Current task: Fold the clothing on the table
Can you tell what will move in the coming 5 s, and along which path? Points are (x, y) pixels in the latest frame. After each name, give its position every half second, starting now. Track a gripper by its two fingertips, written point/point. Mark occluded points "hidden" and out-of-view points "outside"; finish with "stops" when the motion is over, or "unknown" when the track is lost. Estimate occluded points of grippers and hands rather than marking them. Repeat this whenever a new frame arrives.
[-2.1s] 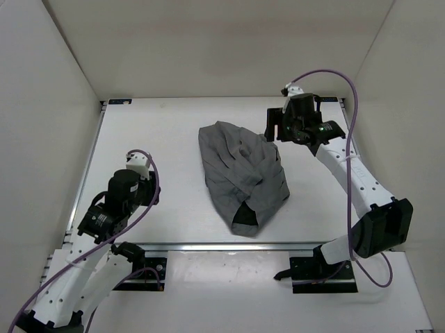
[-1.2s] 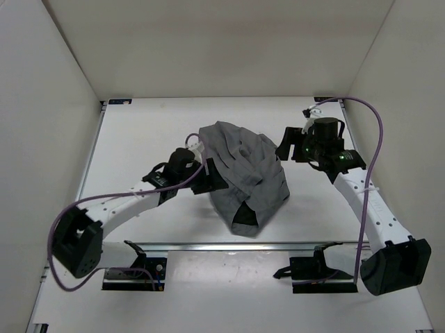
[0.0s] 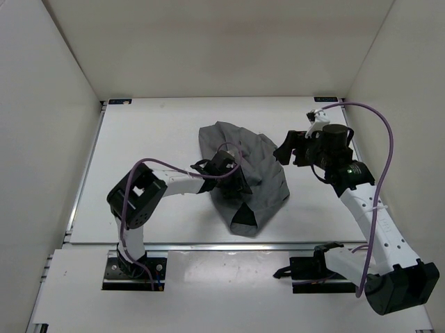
gray pleated skirt: (243, 175) (246, 173) (245, 172) (244, 170) (245, 167) (246, 163) (238, 167) (237, 167) (236, 167) (236, 164) (234, 157)
robot's left gripper: (241, 196)/(252, 192) (246, 195)/(252, 193) (244, 194)/(249, 193) (239, 189)/(253, 189) (241, 182)/(254, 181) (246, 180)/(246, 180) (231, 182)/(231, 182) (225, 180)/(225, 180) (220, 182)/(220, 182) (217, 182)/(218, 182) (178, 142)/(179, 142)
robot's right gripper: (275, 152)/(291, 151) (276, 153)/(292, 152) (276, 155)/(292, 154) (277, 155)/(292, 153) (276, 154)/(292, 153) (276, 158)/(291, 156) (258, 198)/(262, 196) (241, 208)/(247, 201) (237, 211)/(243, 201) (240, 208)/(240, 208) (269, 155)/(269, 155)

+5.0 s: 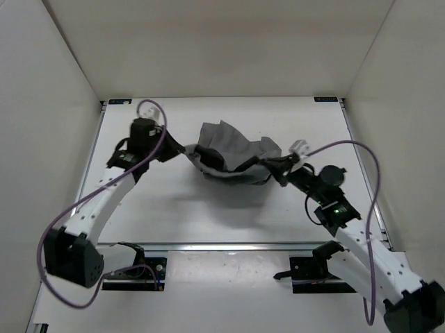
gray pleated skirt: (234, 155) (229, 169) (225, 145) (229, 118) (233, 169) (233, 173) (233, 173) (225, 163) (222, 157) stops
robot's left gripper: (184, 150)/(185, 149) (165, 128)/(165, 127) (165, 105)/(166, 105) (165, 125)/(166, 125) (172, 192)/(182, 187) (179, 189)/(189, 184) (184, 196)/(192, 192) (184, 198)/(192, 194) (181, 179)/(193, 174) (171, 202)/(185, 195) (172, 201)/(185, 195)
robot's right gripper: (262, 161)/(262, 161) (292, 147)/(292, 147) (264, 115)/(264, 115) (264, 110)/(264, 110) (256, 191)/(259, 188) (262, 191)/(262, 191) (261, 207)/(261, 207) (261, 191)/(261, 191) (255, 167)/(259, 166) (268, 190)/(277, 192) (262, 189)/(270, 193)

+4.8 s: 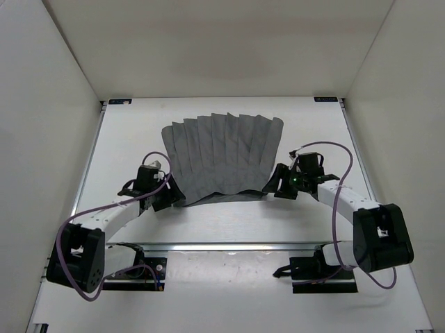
gray pleated skirt: (222, 157) (223, 157) (226, 162) (230, 166) (233, 170) (234, 169) (234, 168) (233, 167) (228, 165) (219, 164) (207, 172)
robot's left gripper: (170, 204)/(185, 197) (180, 197)/(180, 197) (176, 202)/(176, 202) (174, 197)/(174, 197) (180, 156)/(180, 156) (176, 146)/(186, 138) (172, 181)/(185, 173) (179, 185)/(181, 183) (184, 184)/(184, 184) (192, 189)/(192, 189) (189, 191)/(189, 191)
robot's right gripper: (263, 190)/(272, 194) (264, 193)/(264, 193) (273, 203)/(273, 203) (279, 206)/(279, 206) (280, 163)/(280, 163) (273, 136)/(279, 138) (277, 174)/(286, 178) (281, 186)/(288, 192) (278, 183)/(278, 183) (232, 142)/(232, 142) (192, 183)/(192, 183)

